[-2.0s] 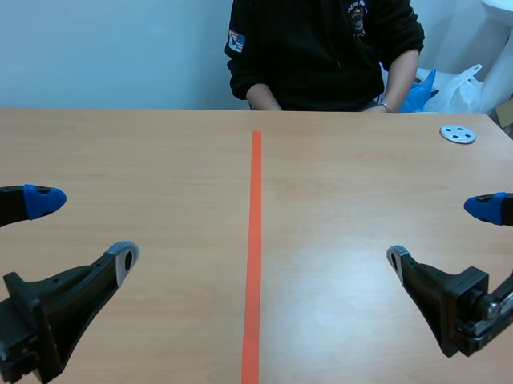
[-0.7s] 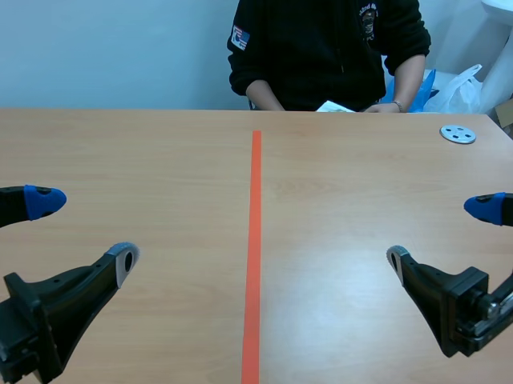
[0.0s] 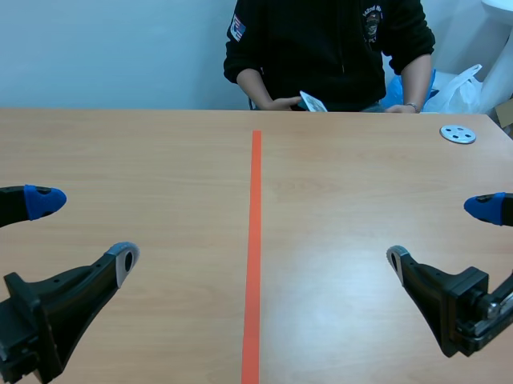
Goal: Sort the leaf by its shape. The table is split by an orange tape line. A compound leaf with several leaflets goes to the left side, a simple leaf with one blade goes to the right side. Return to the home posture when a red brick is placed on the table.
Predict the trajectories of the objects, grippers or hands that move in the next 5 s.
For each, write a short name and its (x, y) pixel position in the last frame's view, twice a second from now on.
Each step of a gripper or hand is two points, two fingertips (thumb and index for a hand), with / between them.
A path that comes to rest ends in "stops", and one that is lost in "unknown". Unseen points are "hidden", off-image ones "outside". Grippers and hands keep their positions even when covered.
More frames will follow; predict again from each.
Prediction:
large white tile with branching leaf: (316, 108) (252, 61) (251, 177) (251, 246) (251, 246) (251, 246) (251, 246) (252, 244) (280, 230) (343, 201) (407, 171)
hand on the left: (303, 98)/(309, 110) (261, 82)/(265, 98) (271, 192)/(237, 200) (284, 241)/(218, 239) (297, 146)/(240, 158) outside outside outside outside outside outside
hand on the right: (383, 111)/(382, 121) outside outside outside outside outside (406, 102)/(413, 106) (406, 112)/(414, 117) (408, 115)/(417, 120) stops
robot's right gripper: (398, 250)/(470, 208) (398, 250)/(470, 208) (398, 250)/(470, 208) (398, 250)/(470, 208) (397, 255)/(466, 212) (325, 266)/(380, 222) (255, 272)/(302, 230) (247, 261)/(269, 240) (256, 249)/(258, 247) (281, 161)/(285, 158) (417, 123)/(422, 122)

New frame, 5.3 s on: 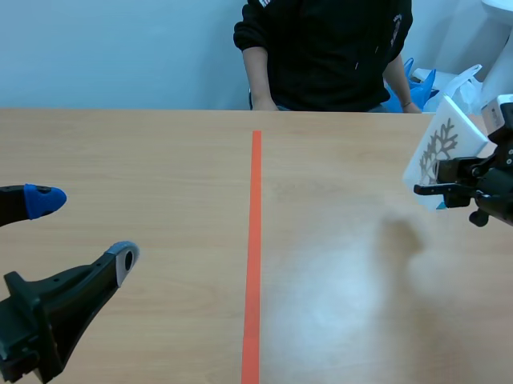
large white tile with branching leaf: (445, 154) (470, 170) (472, 180) stops
white tile with oval-lobed leaf sprig: hidden hidden hidden hidden hidden hidden hidden (322, 70) (290, 162) (258, 254) (252, 273)
hand on the left: outside outside outside outside outside outside outside (315, 78)/(320, 86) (303, 166)/(268, 173) (290, 253)/(217, 259) outside
hand on the right: (406, 116)/(416, 122) (432, 115)/(444, 120) (450, 113)/(462, 117) (416, 114)/(421, 120) (378, 115)/(377, 124) outside outside outside outside outside outside
robot's left gripper: (65, 203)/(129, 244) (65, 203)/(129, 244) (65, 203)/(129, 244) (65, 203)/(129, 244) (65, 203)/(129, 244) (65, 207)/(130, 248) (67, 214)/(130, 255) stops
robot's right gripper: (440, 164)/(444, 163) (467, 177)/(471, 177) (459, 180)/(486, 182) (461, 118)/(509, 122) (499, 90)/outside (436, 194)/(504, 180) (365, 231)/(430, 207) (366, 231)/(430, 207) (366, 231)/(430, 207) (366, 234)/(431, 208) (326, 237)/(388, 195)

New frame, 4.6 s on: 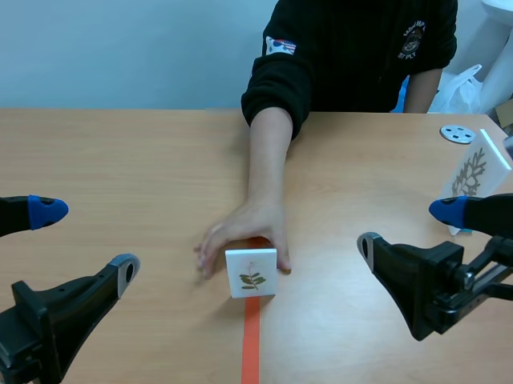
white tile with oval-lobed leaf sprig: (252, 273) (252, 273) (252, 273) (252, 273) (250, 274) (246, 276) (279, 229) (380, 192) (460, 202) (473, 236) (474, 246)
hand on the right: outside outside (404, 112)/(410, 122) (403, 105)/(410, 112) outside (465, 110)/(473, 113) (425, 111)/(431, 115) outside outside outside outside
robot's right gripper: (367, 238)/(432, 209) (318, 239)/(378, 198) (273, 268)/(323, 219) (241, 303)/(283, 248) (223, 301)/(255, 259) (239, 282)/(242, 278) (262, 226)/(265, 223) (387, 179)/(391, 178) (449, 217)/(453, 217) (469, 232)/(473, 233) (465, 226)/(501, 231)

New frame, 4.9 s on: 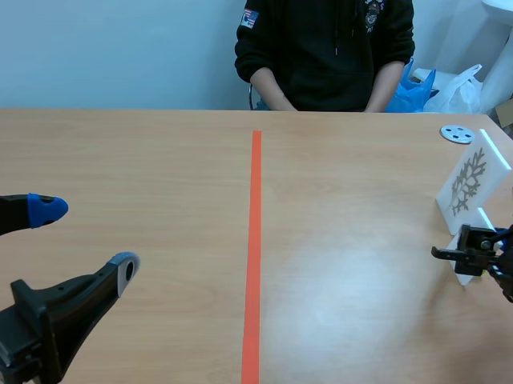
small white tile with oak-like leaf: hidden hidden hidden (277, 167) (261, 235) (250, 280) (250, 280) (249, 280) (247, 281) (243, 282) (243, 257)
hand on the left: outside outside outside (277, 165)/(261, 174) (269, 228)/(244, 234) outside outside outside outside outside outside
robot's left gripper: (67, 213)/(130, 255) (67, 211)/(131, 253) (67, 199)/(131, 240) stops
robot's right gripper: (470, 228)/(495, 232) (462, 170)/outside (434, 147)/outside (398, 199)/(474, 178) (367, 217)/(441, 192) (367, 221)/(441, 193) (305, 246)/(367, 208) (248, 303)/(295, 246) (232, 312)/(268, 265) (243, 299)/(256, 281) (247, 290)/(249, 286)

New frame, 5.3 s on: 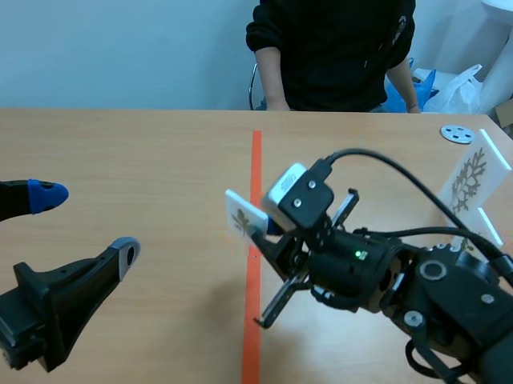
small white tile with oak-like leaf: (247, 218) (341, 178) (419, 184) (425, 210) (423, 219) (421, 228) (419, 233) stops
white tile with fern leaf: hidden hidden hidden hidden hidden hidden hidden hidden (365, 108) (300, 175) (250, 238)
hand on the left: outside outside outside outside outside outside outside outside (357, 109)/(360, 121) (306, 178)/(292, 191) (268, 242)/(238, 252)
hand on the right: (409, 116)/(416, 122) (427, 114)/(436, 119) (423, 112)/(432, 116) (411, 111)/(419, 116) outside outside outside outside (409, 74)/(406, 79) outside outside
robot's left gripper: (67, 199)/(131, 240) (67, 199)/(131, 240) (67, 199)/(131, 240) (67, 199)/(132, 239) (67, 199)/(132, 238) (67, 199)/(132, 238) (67, 199)/(132, 238) (67, 202)/(133, 240) (67, 202)/(133, 240) (68, 204)/(133, 243) (69, 209)/(134, 249)
robot's right gripper: (253, 230)/(256, 227) (353, 186)/(357, 184) (419, 201)/(423, 201) (423, 226)/(427, 226) (418, 232)/(436, 233) (426, 178)/(460, 179) (414, 125)/(490, 104) (383, 208)/(455, 178) (383, 203)/(456, 174) stops

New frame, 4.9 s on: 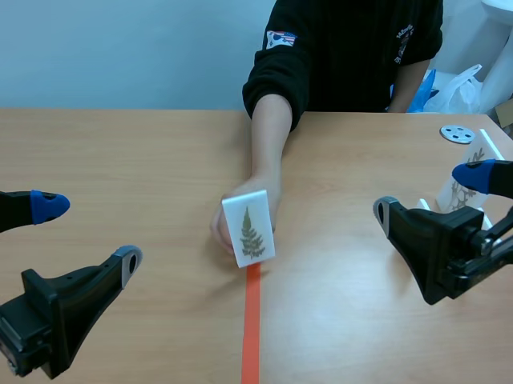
white tile with fern leaf: (248, 228) (252, 258) (252, 258) (252, 259) (251, 260) (250, 260) (261, 236) (297, 191) (369, 156) (388, 192) (396, 239)
hand on the left: (266, 234)/(239, 246) (278, 214)/(244, 219) (289, 146)/(256, 151) outside outside outside outside outside outside outside outside
hand on the right: outside outside outside (397, 113)/(402, 120) (394, 113)/(400, 119) (390, 113)/(397, 118) (394, 111)/(402, 112) (403, 106)/(413, 104) (411, 105)/(423, 103) (420, 109)/(431, 109) (398, 114)/(404, 120)
robot's right gripper: (383, 203)/(456, 174) (379, 211)/(452, 180) (325, 239)/(385, 206) (268, 277)/(316, 231) (232, 280)/(264, 247) (246, 267)/(253, 259) (252, 258)/(255, 254) (281, 193)/(285, 190) (369, 154)/(373, 153) (374, 204)/(379, 203) (392, 238)/(396, 237)

